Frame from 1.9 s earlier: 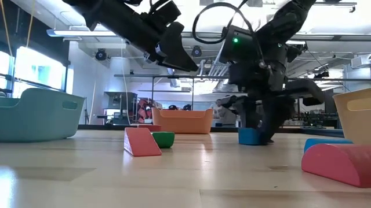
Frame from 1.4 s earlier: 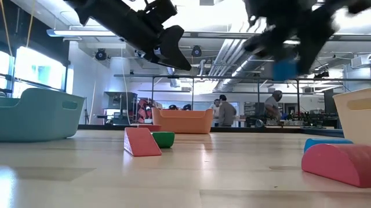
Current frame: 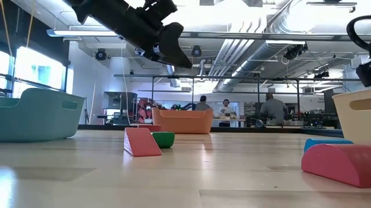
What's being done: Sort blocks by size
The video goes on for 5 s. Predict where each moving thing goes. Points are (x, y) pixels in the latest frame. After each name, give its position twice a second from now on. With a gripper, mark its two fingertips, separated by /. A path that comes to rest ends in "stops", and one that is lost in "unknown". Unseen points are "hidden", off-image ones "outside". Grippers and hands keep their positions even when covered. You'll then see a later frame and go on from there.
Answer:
small red block: (150, 133) (150, 133) (150, 133) (150, 133) (150, 133) (150, 133) (150, 133) (162, 120) (181, 79) (178, 102) hidden
robot's left gripper: (184, 65)/(191, 65) (188, 62)/(194, 62) outside (146, 30)/(141, 25) (144, 89)/(143, 83) (154, 124)/(154, 124) (151, 130)/(151, 130) (162, 131)/(162, 131) (186, 69)/(187, 69) (176, 103)/(177, 104) (178, 116)/(179, 117)
robot's right gripper: outside (361, 50)/(349, 61) (272, 44)/(261, 55) (244, 48)/(240, 57) (247, 52)/(242, 61) (246, 59)/(241, 68) (245, 60)/(241, 70) (248, 60)/(242, 70) (251, 55)/(244, 65) stops

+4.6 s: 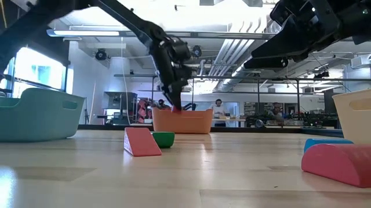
robot's left gripper: (177, 109)/(178, 109) (179, 116)/(180, 117) (181, 114)/(184, 115) (206, 86)/(209, 84) (237, 30)/(238, 25) (208, 29)/(209, 23) (182, 32)/(179, 25) (171, 38)/(168, 31) (174, 41)/(172, 33) (172, 37)/(170, 29) (172, 36)/(170, 27)
robot's right gripper: (251, 56)/(244, 66) (251, 56)/(244, 66) (251, 56)/(245, 66) (252, 58)/(246, 69) (251, 59)/(246, 70) (247, 39)/(240, 54) (208, 73)/(198, 80) (336, 109)/(287, 116) outside/(327, 130) (359, 149)/(296, 145) (357, 173)/(299, 165)

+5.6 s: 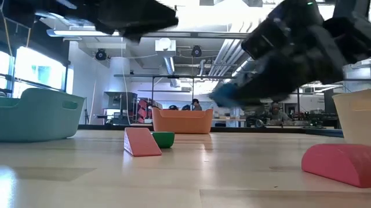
rounded blue block: (227, 95) (211, 67) (200, 46) hidden hidden hidden hidden hidden hidden hidden hidden
robot's left gripper: (178, 20)/(175, 14) (197, 24)/(189, 29) (206, 31)/(200, 41) (206, 40)/(202, 44) (188, 53)/(187, 55) (191, 66)/(192, 66) (181, 113)/(183, 114) (177, 121)/(180, 122) (192, 83)/(195, 83) (254, 1)/outside (195, 31)/(194, 22)
robot's right gripper: (226, 101)/(219, 106) (208, 64)/(203, 75) (195, 38)/(188, 53) (189, 39)/(182, 57) (193, 67)/(193, 84) (210, 87)/(215, 94) (209, 83)/(215, 90) (210, 83)/(215, 90) (217, 94)/(222, 98) (225, 91)/(228, 98) (228, 85)/(229, 93)

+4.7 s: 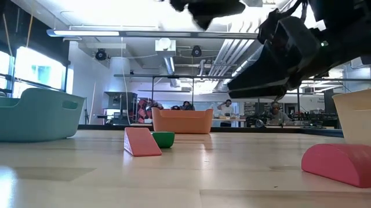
red wedge block: (141, 143) (141, 143) (141, 143) (131, 143) (114, 143) (121, 141) (138, 138) (137, 141) (136, 144) (138, 144) (165, 73)
green half-cylinder block: (161, 139) (161, 139) (161, 139) (161, 139) (161, 139) (164, 139) (169, 138) (173, 138) (177, 138) stops
robot's left gripper: (245, 6)/outside (171, 40)/(166, 30) (156, 94)/(135, 96) (148, 133)/(122, 139) (117, 89)/(90, 85) (132, 123)/(101, 127) (130, 151)/(95, 160) (142, 141)/(142, 137) (139, 152)/(148, 153) (121, 157)/(124, 161) (146, 90)/(146, 86)
robot's right gripper: (228, 88)/(229, 95) (227, 85)/(228, 94) (215, 88)/(219, 96) (214, 90)/(218, 98) (214, 91)/(218, 98) (214, 90)/(218, 98) (214, 91)/(218, 98) (214, 91)/(219, 98) (216, 92)/(220, 99) (216, 93)/(220, 100) (222, 57)/(207, 58)

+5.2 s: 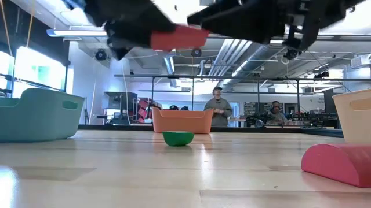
red wedge block: (179, 38) (185, 23) (191, 8) hidden hidden hidden hidden hidden hidden hidden hidden
robot's left gripper: (171, 47)/(172, 36) (190, 20)/(192, 7) (195, 8)/outside outside (190, 33)/(192, 10) (158, 75)/(164, 70) (157, 73)/(163, 70) (158, 73)/(164, 69) (160, 77)/(165, 74) (185, 121)/(193, 121) (190, 125)/(195, 132)
robot's right gripper: (204, 28)/(191, 23) (214, 17)/outside (207, 9)/outside outside (224, 5)/(221, 3) outside outside outside (322, 14)/(320, 23) (272, 8)/(267, 24) (248, 30)/(243, 45)

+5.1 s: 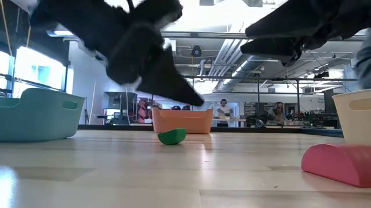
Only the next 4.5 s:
green half-cylinder block: (172, 136) (171, 135) (171, 130) (184, 94) (193, 42) (172, 127) (196, 136) (197, 137) (197, 138) (181, 95)
robot's left gripper: (197, 103)/(202, 109) (183, 125)/(184, 137) (178, 141)/(180, 149) (203, 89)/(204, 89) (211, 19)/(211, 13) (187, 130)/(189, 125) (210, 135)/(215, 123) (198, 91)/(202, 75) (145, 66)/(151, 61) (131, 60)/(139, 57)
robot's right gripper: (245, 35)/(241, 49) (241, 36)/(238, 50) (242, 35)/(238, 50) (246, 29)/(238, 44) (219, 14)/(209, 6) (228, 31)/(215, 34) (235, 49)/(222, 53) (214, 111)/(205, 105) (196, 139)/(191, 136) (174, 99)/(175, 99)

